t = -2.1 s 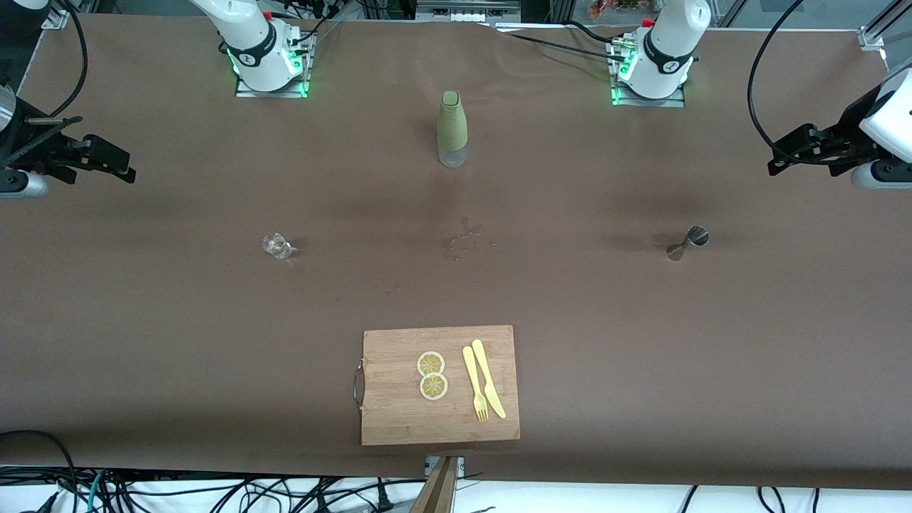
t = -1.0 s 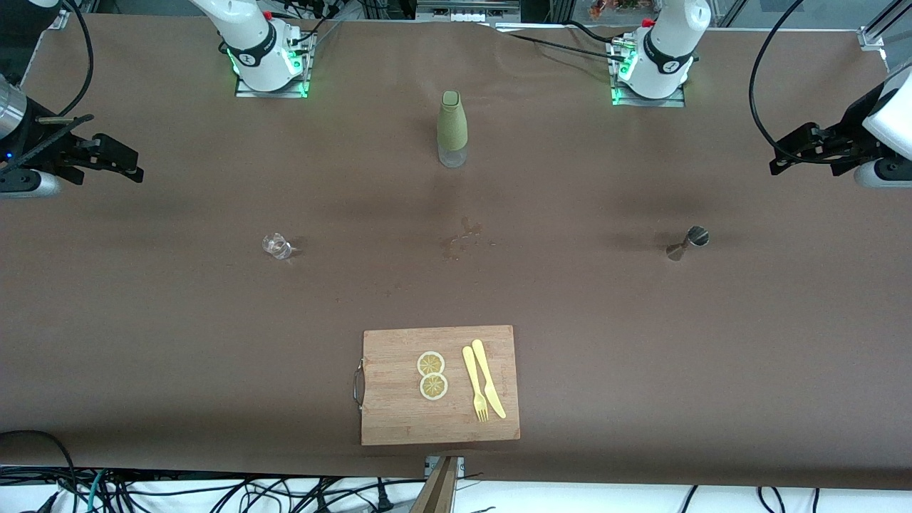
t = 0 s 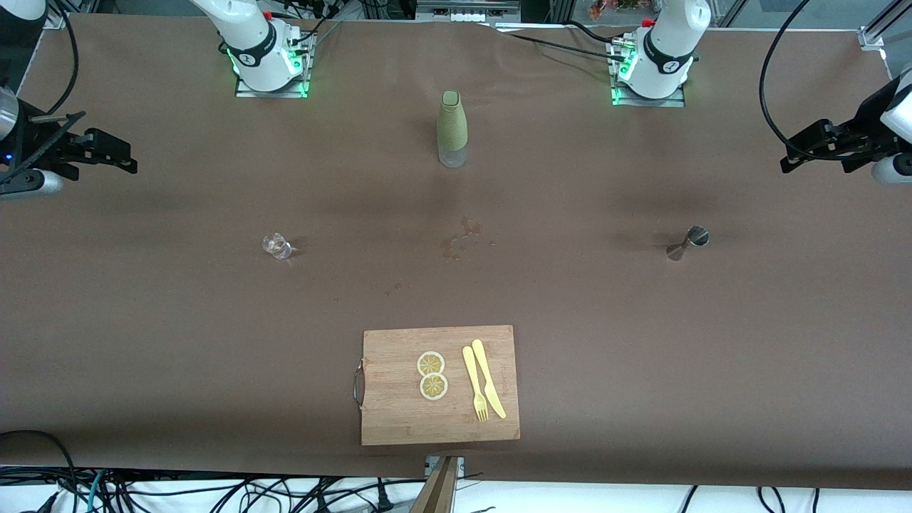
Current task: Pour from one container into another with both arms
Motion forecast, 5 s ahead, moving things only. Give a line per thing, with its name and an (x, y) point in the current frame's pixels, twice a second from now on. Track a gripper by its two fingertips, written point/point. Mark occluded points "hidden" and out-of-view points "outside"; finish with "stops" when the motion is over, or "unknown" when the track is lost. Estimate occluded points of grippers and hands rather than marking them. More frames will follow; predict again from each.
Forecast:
robot's left gripper: (784, 167)/(841, 166) (796, 168)/(853, 165) (796, 168)/(853, 165) (793, 165)/(849, 162) (820, 169)/(875, 176) (819, 187)/(860, 210) (794, 192)/(815, 226) (744, 209)/(754, 245) (703, 218)/(712, 252) (692, 231)/(704, 263) (682, 233)/(691, 263)
robot's right gripper: (79, 175)/(133, 169) (80, 189)/(128, 163) (130, 217)/(152, 175) (159, 244)/(163, 200) (213, 269)/(212, 229) (223, 270)/(221, 232) (249, 266)/(246, 231) (277, 265)/(272, 230) (295, 260)/(288, 227) (300, 249)/(297, 235) (301, 241)/(299, 236)

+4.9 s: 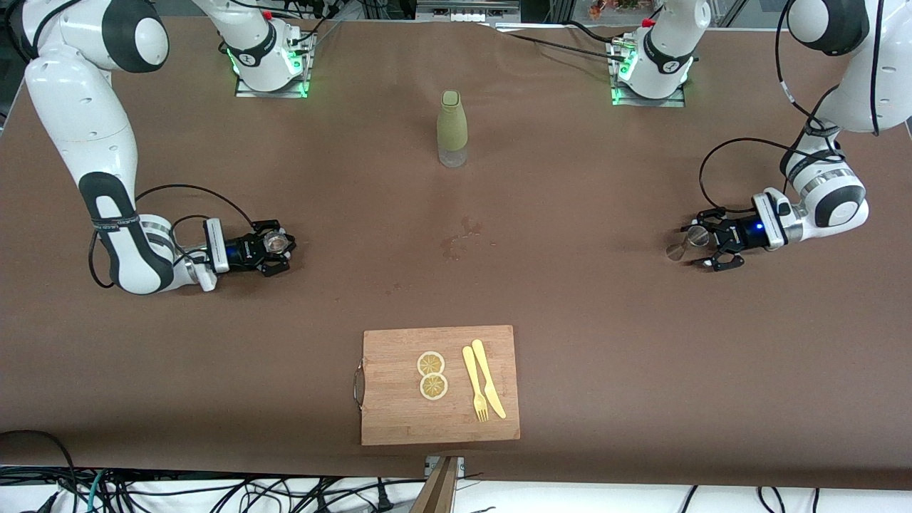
small clear glass cup: (278, 247) (278, 247) (279, 251) (280, 257) (278, 261) (267, 265) (256, 269) (250, 268) (246, 266) (248, 264) (280, 259)
metal jigger: (688, 244) (688, 244) (688, 244) (688, 244) (688, 244) (688, 244) (688, 244) (667, 246) (626, 250) (565, 251) (513, 247)
robot's left gripper: (682, 232)/(692, 263) (678, 235)/(686, 263) (676, 237)/(683, 262) (674, 238)/(681, 260) (676, 240)/(681, 259) (675, 244)/(678, 254) (676, 244)/(679, 252) (667, 243)/(669, 251) (619, 248)/(619, 257) (555, 250)/(555, 259) (499, 245)/(500, 254)
robot's right gripper: (300, 243)/(299, 237) (302, 240)/(300, 235) (298, 247)/(297, 241) (303, 251)/(301, 245) (306, 258)/(304, 252) (305, 258)/(304, 252) (292, 269)/(291, 262) (273, 272)/(272, 265) (271, 265)/(269, 258) (277, 262)/(275, 255) (309, 255)/(307, 248)

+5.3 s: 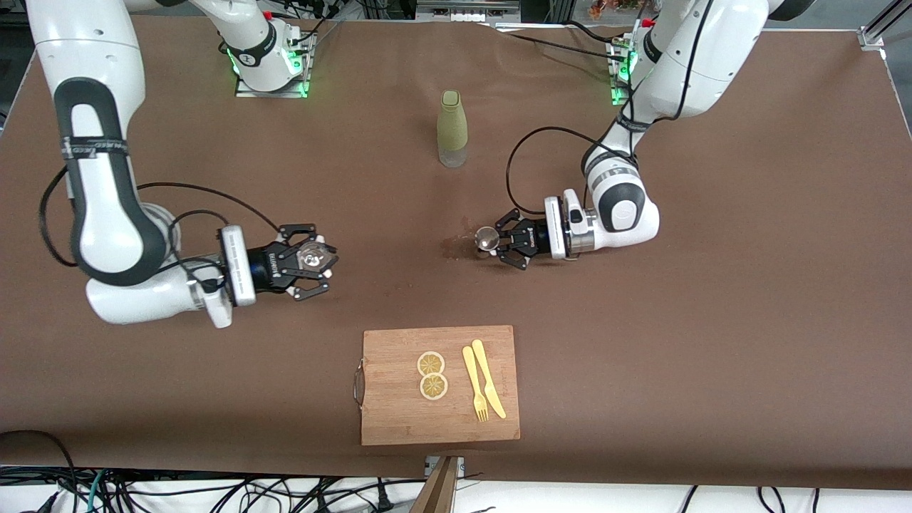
small clear glass cup: (314, 256) (369, 246) (388, 238) (393, 229) (398, 221) (398, 222) (394, 222) (393, 222) (395, 221) (395, 221) (397, 213)
metal jigger: (486, 244) (467, 239) (453, 241) (439, 244) (428, 243) (420, 237) stops
robot's left gripper: (477, 242)/(478, 251) (460, 240)/(461, 248) (441, 239)/(443, 247) (432, 243)/(434, 251) (422, 245)/(425, 253) (411, 234)/(413, 243) stops
robot's right gripper: (344, 257)/(342, 249) (401, 250)/(400, 242) (416, 239)/(415, 231) (418, 236)/(417, 229) (417, 228)/(416, 221) (416, 230)/(415, 223) (408, 232)/(407, 225) stops

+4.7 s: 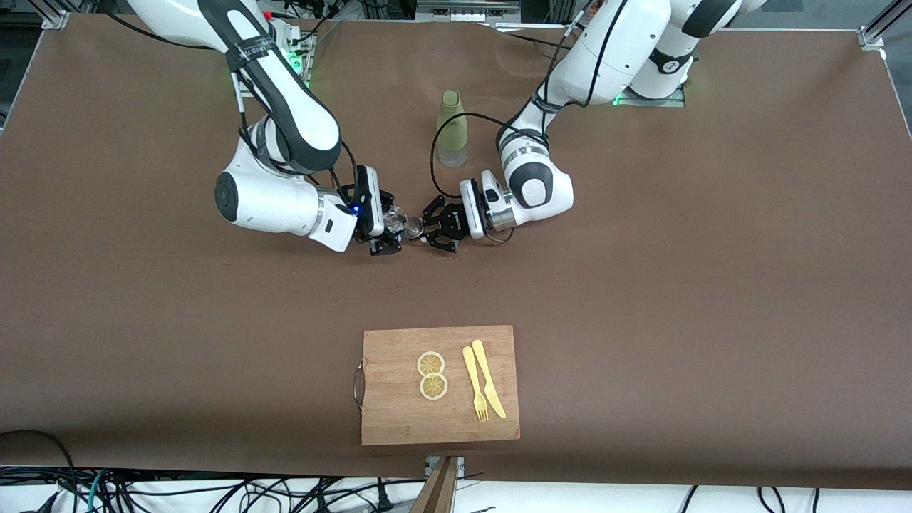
small clear glass cup: (395, 221) (396, 207) (361, 206) (303, 221) (274, 229) (280, 230) stops
metal jigger: (415, 232) (417, 234) (464, 249) (556, 246) (635, 238) (658, 231) (672, 228) stops
robot's left gripper: (407, 231)/(409, 239) (407, 232)/(409, 240) (444, 255)/(447, 264) (539, 251)/(540, 259) (626, 235)/(626, 244) (658, 226)/(659, 234) (660, 224)/(661, 232) (664, 228)/(665, 236) (669, 225)/(670, 241) (702, 218)/(703, 252) (770, 214)/(772, 254)
robot's right gripper: (407, 231)/(406, 225) (414, 217)/(413, 210) (377, 208)/(376, 201) (307, 224)/(306, 217) (297, 232)/(297, 226) (301, 232)/(301, 227) (304, 233)/(303, 224) (294, 247)/(291, 215) (238, 254)/(238, 220) (182, 240)/(188, 201) (156, 222)/(169, 188)

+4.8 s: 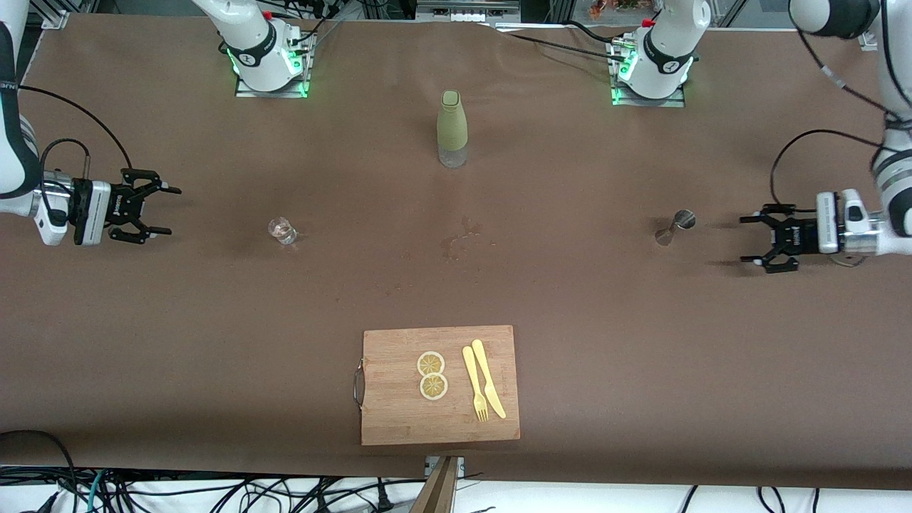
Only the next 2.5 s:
robot's left gripper: (739, 223)/(740, 259) (796, 200)/(805, 243) (790, 177)/(822, 214) (779, 165)/(828, 188) (788, 194)/(850, 209) (792, 194)/(852, 200)
robot's right gripper: (171, 230)/(180, 193) (133, 209)/(153, 182) (91, 184)/(125, 166) (71, 160)/(124, 149) (48, 135)/(107, 137) (45, 185)/(103, 190)

